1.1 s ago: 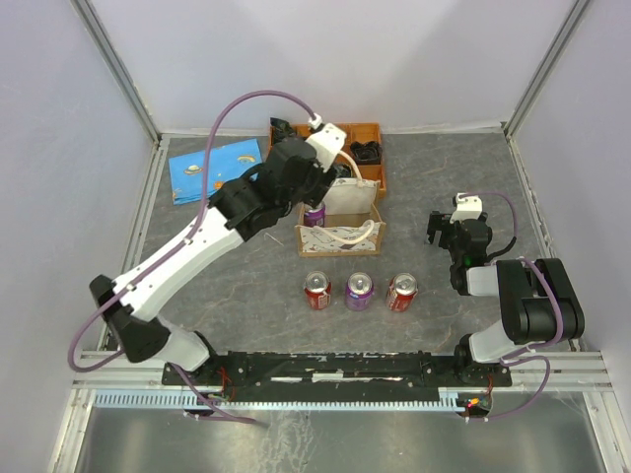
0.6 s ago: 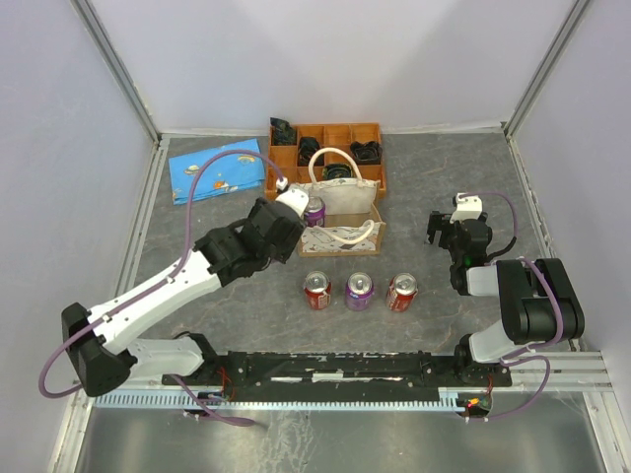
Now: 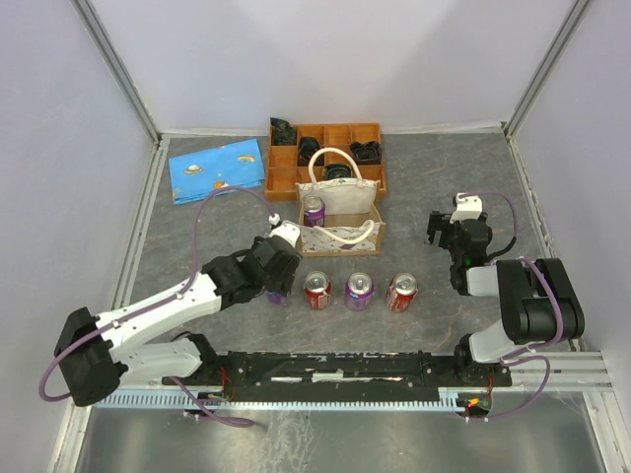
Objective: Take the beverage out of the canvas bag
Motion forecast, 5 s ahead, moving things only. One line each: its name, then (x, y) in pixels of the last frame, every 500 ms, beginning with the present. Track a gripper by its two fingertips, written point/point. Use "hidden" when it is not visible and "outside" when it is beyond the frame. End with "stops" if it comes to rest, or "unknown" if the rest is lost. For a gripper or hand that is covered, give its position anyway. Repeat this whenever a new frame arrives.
purple soda can: (314, 213) (314, 213) (314, 213) hidden hidden (314, 213) (314, 213) (314, 213) (314, 213) (314, 213) (326, 210)
robot's left gripper: (264, 268)/(288, 278) (269, 276)/(293, 285) (264, 265)/(298, 276) (286, 206)/(323, 219) (322, 179)/(350, 195) (306, 186)/(333, 201) (306, 191)/(332, 207) (304, 200)/(329, 215) (305, 203)/(326, 216) (306, 203)/(327, 216) (314, 195)/(336, 209)

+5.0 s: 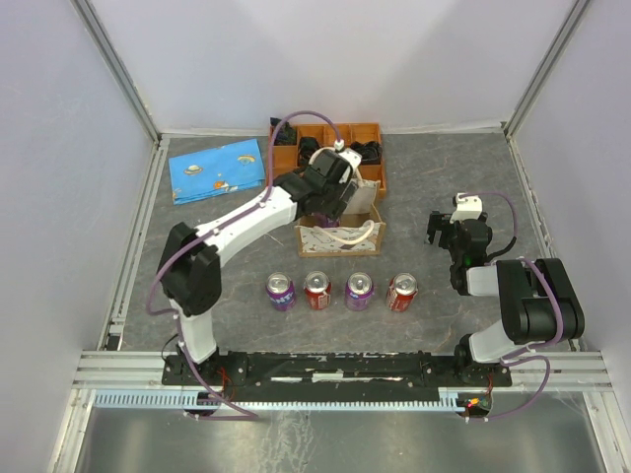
purple soda can: (326, 211) (326, 191) hidden hidden (261, 248) (271, 253) stops
robot's left gripper: (314, 196)/(336, 209) (299, 172)/(325, 185) (237, 170)/(269, 178) (224, 231)/(252, 238) (246, 235)/(272, 243) (255, 242)/(280, 250) (258, 239)/(283, 248) (257, 237)/(290, 247) (246, 204)/(283, 208) (170, 205)/(205, 192) (153, 219)/(183, 196)

